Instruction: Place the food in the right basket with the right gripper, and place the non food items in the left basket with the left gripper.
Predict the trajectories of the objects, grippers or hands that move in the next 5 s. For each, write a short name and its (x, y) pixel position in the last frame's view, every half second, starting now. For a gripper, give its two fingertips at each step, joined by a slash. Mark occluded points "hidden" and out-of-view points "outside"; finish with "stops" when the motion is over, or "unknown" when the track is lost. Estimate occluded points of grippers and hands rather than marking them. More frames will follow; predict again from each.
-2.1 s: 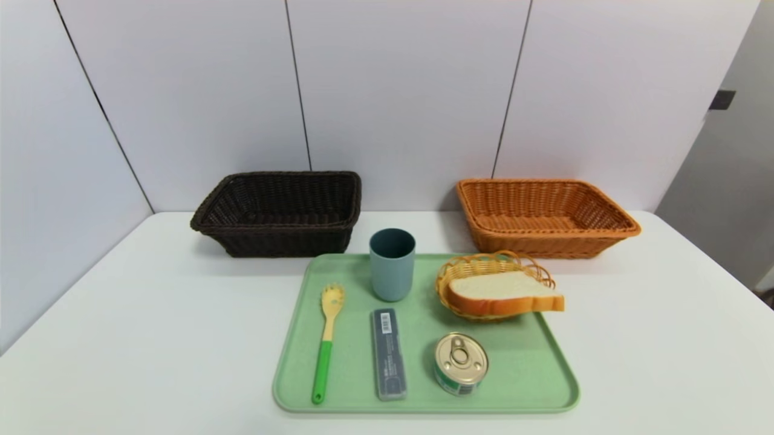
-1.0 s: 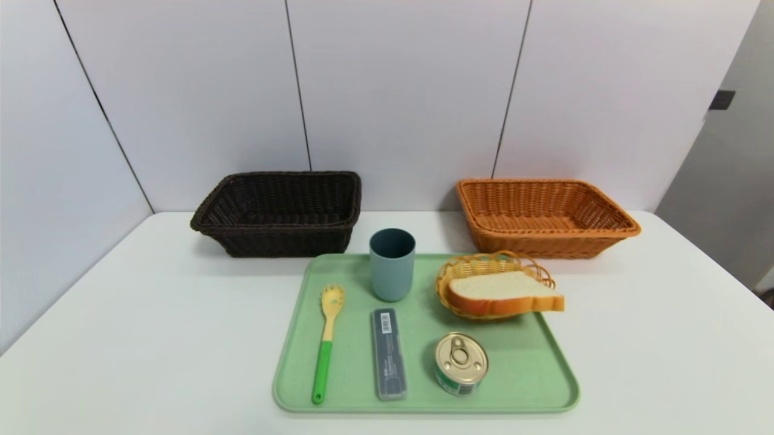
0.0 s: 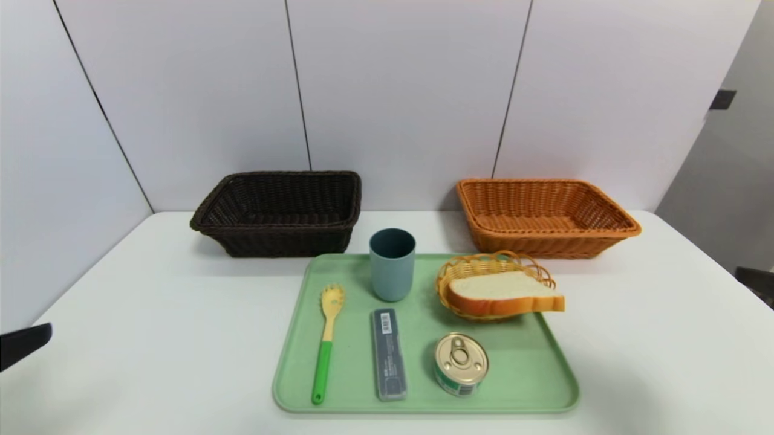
robot's left gripper: outside/(31, 333) (111, 263)/(179, 273) (236, 290)/(301, 306) (283, 305)/(351, 316) (290, 318)/(355, 330) (294, 325)/(359, 337) (294, 333)/(359, 345) (295, 340)/(359, 351) (297, 340)/(360, 352) (298, 340)/(361, 352) (316, 344)/(343, 349)
robot's right gripper: (749, 281)/outside (652, 284)/(716, 266) (596, 289)/(652, 266) (591, 297)/(646, 274) (585, 289)/(641, 268) (585, 294)/(641, 273) (584, 299)/(640, 278) (585, 302)/(641, 281) (588, 303)/(644, 282) stops

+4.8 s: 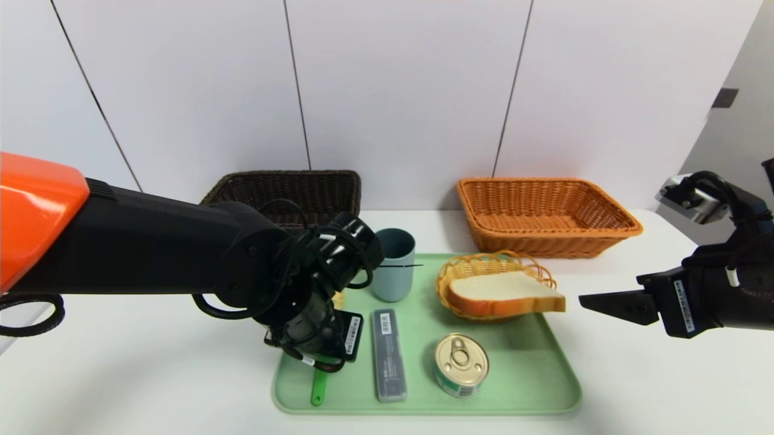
pasta spoon with green handle: (327, 338) (327, 341) (321, 316) (312, 249) (271, 168) (274, 168) (281, 174) (288, 184) (289, 195) (289, 206) (290, 217)
robot's left gripper: (310, 343)/(349, 350) (327, 346)/(331, 347) (322, 324)/(326, 325) (311, 261)/(316, 262) (270, 179)/(274, 180) (266, 173)/(268, 176) (277, 175)/(278, 178) (285, 187)/(286, 190) (284, 199)/(285, 202) (285, 204)/(288, 210) (277, 177)/(294, 203)
robot's right gripper: (590, 304)/(647, 284) (590, 303)/(647, 282) (591, 303)/(647, 283) (591, 302)/(648, 281) (592, 300)/(649, 279) (590, 288)/(646, 269) (588, 273)/(644, 256) stops

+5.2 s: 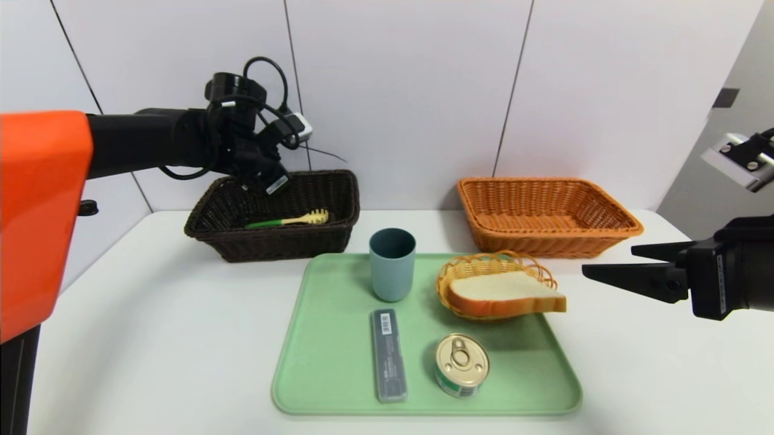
blue-grey cup: (392, 263) (392, 263) (392, 263) (392, 263) (392, 263) (392, 263) (392, 263) (392, 263) (392, 263) (392, 263) (393, 247)
robot's left gripper: (271, 160)/(294, 188) (253, 129)/(296, 151) (249, 145)/(304, 156) (301, 198)/(357, 222) (342, 251)/(392, 295) (357, 267)/(404, 311) (366, 273)/(410, 313) (362, 260)/(405, 295) (375, 246)/(417, 278) (383, 245)/(425, 276) (389, 246)/(417, 266)

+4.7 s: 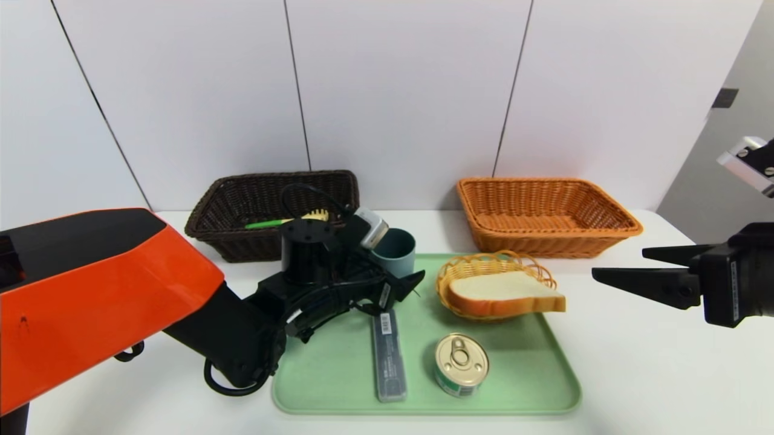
blue-grey cup: (392, 263) (394, 238) (386, 212) (314, 183) (251, 160) (246, 179) (246, 194) (248, 204) (247, 212) stops
robot's left gripper: (385, 245)/(425, 274) (389, 241)/(417, 261) (392, 195)/(426, 217) (312, 131)/(348, 142) (242, 148)/(276, 155) (236, 168)/(268, 172) (240, 183)/(270, 186) (236, 179)/(274, 184) (222, 159)/(267, 163) (197, 120)/(253, 127) (230, 148)/(291, 158)

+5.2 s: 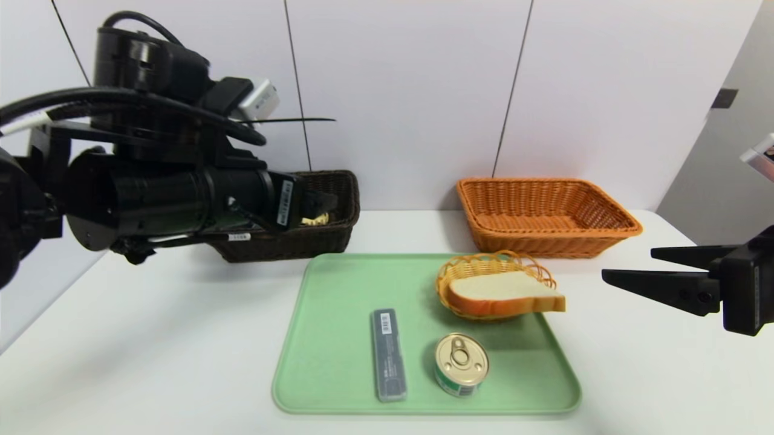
robot's left gripper: (262, 176)/(326, 190) (321, 249)/(388, 266) (329, 268)/(392, 287) (334, 274)/(396, 297) (329, 281)/(393, 301) (330, 292)/(395, 308) (344, 311)/(411, 323) (347, 325)/(413, 336) (347, 333)/(412, 343) (350, 337)/(412, 346) (368, 344)/(391, 348)

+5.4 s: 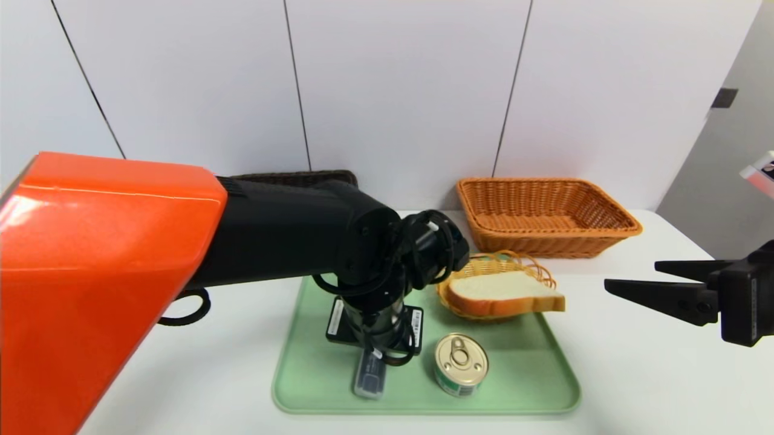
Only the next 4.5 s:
grey cutlery case: (376, 353) (346, 278) (316, 203) (305, 179) (308, 189) (311, 200) (309, 211) (305, 223) stops
robot's left gripper: (367, 337)/(388, 340) (344, 245)/(366, 250) (304, 170)/(322, 179) (296, 156)/(306, 170) (308, 171)/(315, 184) (315, 193)/(322, 205) (310, 180)/(328, 206) (273, 144)/(315, 166) (221, 185)/(282, 209) (190, 234)/(256, 273)
robot's right gripper: (617, 289)/(667, 270) (618, 288)/(667, 270) (619, 286)/(668, 268) (619, 289)/(668, 270) (619, 295)/(668, 276) (620, 294)/(670, 276) (620, 295)/(670, 277) (622, 272)/(671, 254) (612, 287)/(655, 240) (573, 315)/(597, 242)

